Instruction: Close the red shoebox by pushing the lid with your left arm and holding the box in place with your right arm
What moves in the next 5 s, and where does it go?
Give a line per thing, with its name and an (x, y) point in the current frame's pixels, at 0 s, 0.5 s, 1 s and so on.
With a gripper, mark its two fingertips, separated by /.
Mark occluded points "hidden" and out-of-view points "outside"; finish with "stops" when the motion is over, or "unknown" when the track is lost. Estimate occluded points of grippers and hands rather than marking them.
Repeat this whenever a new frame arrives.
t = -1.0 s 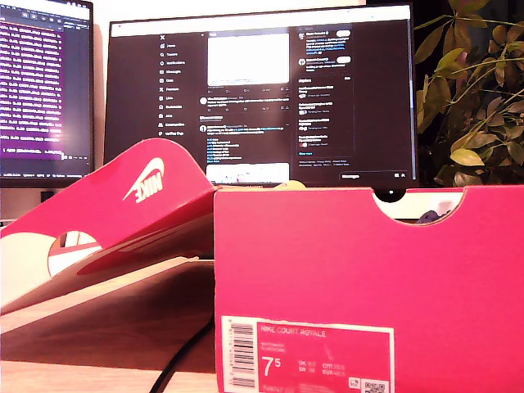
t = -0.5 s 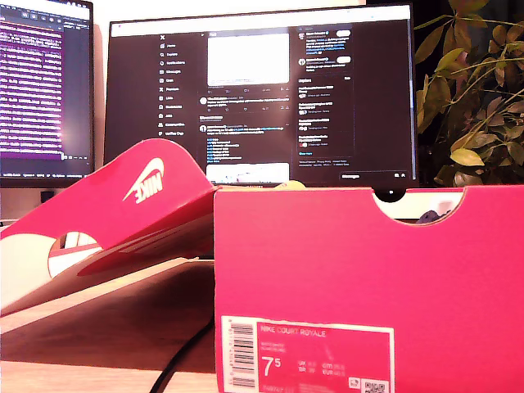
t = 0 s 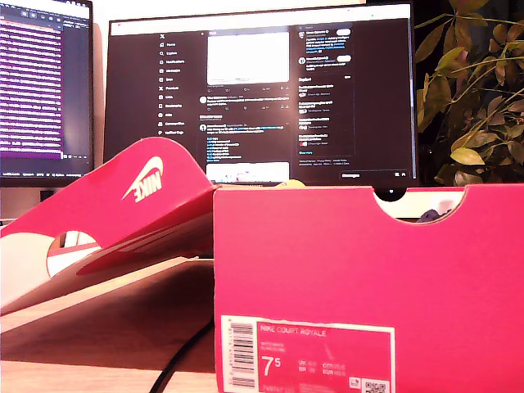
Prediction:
red Nike shoebox: (315, 274) (315, 274) (315, 274) (315, 274) (315, 271) (314, 263) (314, 253) (321, 249) (330, 250) (344, 275) (350, 287)
right gripper: outside outside outside outside outside outside outside outside outside (480, 139)/(485, 145) (458, 152)/(463, 158)

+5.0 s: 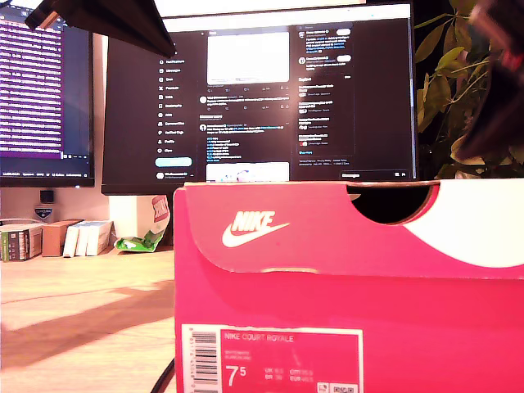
left gripper: (170, 57)/(174, 52) (136, 44)/(141, 38) outside outside outside outside outside outside outside outside outside
right gripper: (455, 154)/(460, 160) (438, 173)/(444, 178) outside outside outside outside outside outside outside outside outside

